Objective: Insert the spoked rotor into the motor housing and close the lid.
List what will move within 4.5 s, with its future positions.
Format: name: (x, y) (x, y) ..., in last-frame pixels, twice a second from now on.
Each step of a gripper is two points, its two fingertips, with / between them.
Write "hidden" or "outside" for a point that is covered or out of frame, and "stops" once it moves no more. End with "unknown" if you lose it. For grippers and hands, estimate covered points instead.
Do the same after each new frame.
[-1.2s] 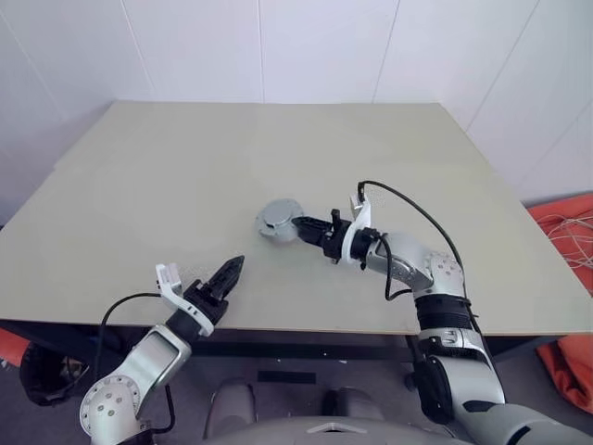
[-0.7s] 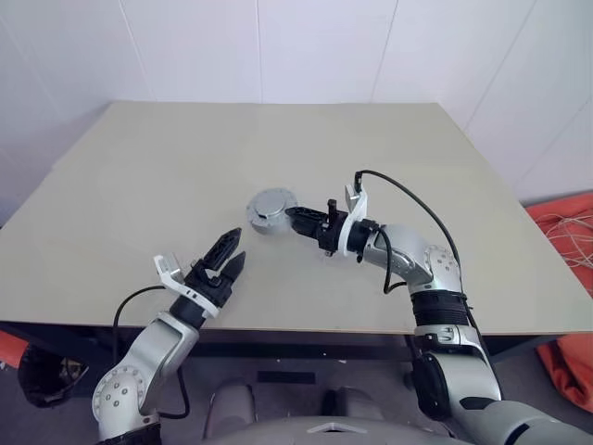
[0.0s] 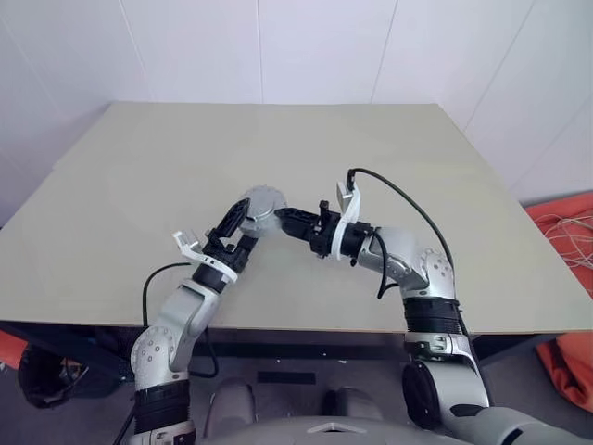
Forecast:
round silver motor housing: (262, 210) (259, 214) (258, 214) (246, 223) (190, 224) (167, 237) (166, 242) (161, 248) (163, 246) (166, 244)
left gripper: (249, 197)/(257, 232) (255, 202)/(257, 229) (257, 204)/(257, 229) (245, 212)/(245, 236) (188, 213)/(192, 235) (163, 225)/(167, 246) (160, 218)/(166, 253) (154, 241)/(159, 272) (181, 230)/(177, 264) (216, 210)/(200, 248)
right gripper: (274, 212)/(280, 226) (273, 215)/(279, 229) (272, 214)/(279, 230) (292, 201)/(302, 230) (296, 207)/(309, 234) (296, 209)/(309, 235) (296, 209)/(308, 235) (294, 208)/(306, 235) (307, 210)/(325, 226) (323, 212)/(349, 216)

